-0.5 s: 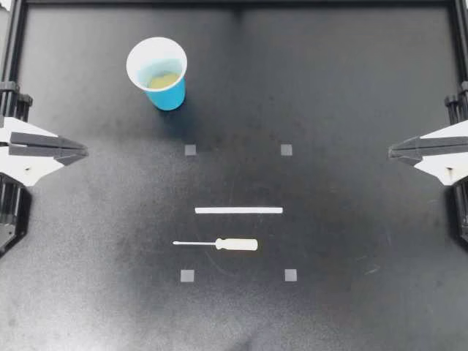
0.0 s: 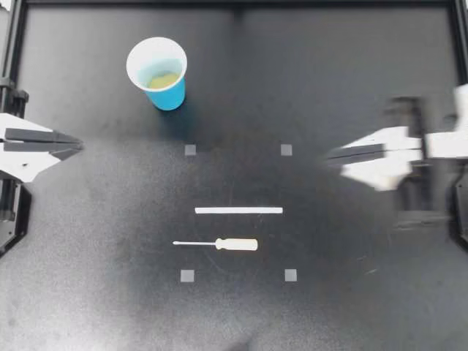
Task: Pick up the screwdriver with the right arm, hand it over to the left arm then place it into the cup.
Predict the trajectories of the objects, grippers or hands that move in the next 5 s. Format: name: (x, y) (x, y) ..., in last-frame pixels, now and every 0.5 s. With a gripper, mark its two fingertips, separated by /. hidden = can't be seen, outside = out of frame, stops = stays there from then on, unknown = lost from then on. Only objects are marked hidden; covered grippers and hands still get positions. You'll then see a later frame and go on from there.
yellow-handled screwdriver: (219, 243) (219, 243) (219, 243) (219, 243) (219, 243) (219, 243) (220, 242) (215, 229) (190, 181) (175, 176) (160, 171)
robot's left gripper: (69, 145)/(69, 149) (73, 150)/(73, 154) (73, 153)/(72, 157) (72, 154)/(72, 158) (73, 155)/(72, 159) (73, 155)/(72, 159) (82, 149)/(81, 170) (104, 138)/(101, 192) (117, 137)/(113, 190) (131, 135)/(127, 188) (135, 155)/(134, 163)
robot's right gripper: (335, 157)/(335, 157) (247, 211)/(247, 207) (222, 252)/(226, 215) (221, 253)/(223, 218) (221, 260)/(222, 225) (224, 249)/(224, 237) (224, 245)/(224, 239) (223, 233)/(223, 226) (196, 185)/(196, 178) (165, 173)/(165, 166) (163, 172)/(163, 165)

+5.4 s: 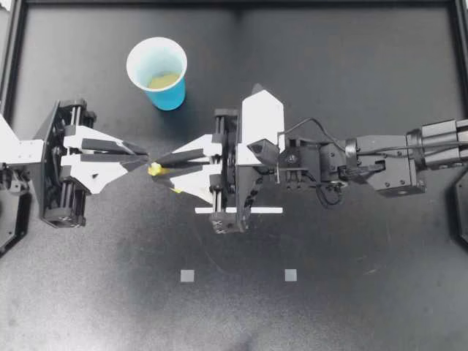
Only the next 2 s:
yellow-handled screwdriver: (155, 170) (145, 127) (142, 97) (149, 88) (155, 81)
robot's left gripper: (135, 157)/(134, 160) (134, 153)/(134, 156) (115, 63)/(116, 66) (139, 41)/(141, 44) (134, 30)/(156, 59)
robot's right gripper: (162, 176)/(164, 161) (186, 171)/(192, 126) (246, 159)/(248, 111) stops

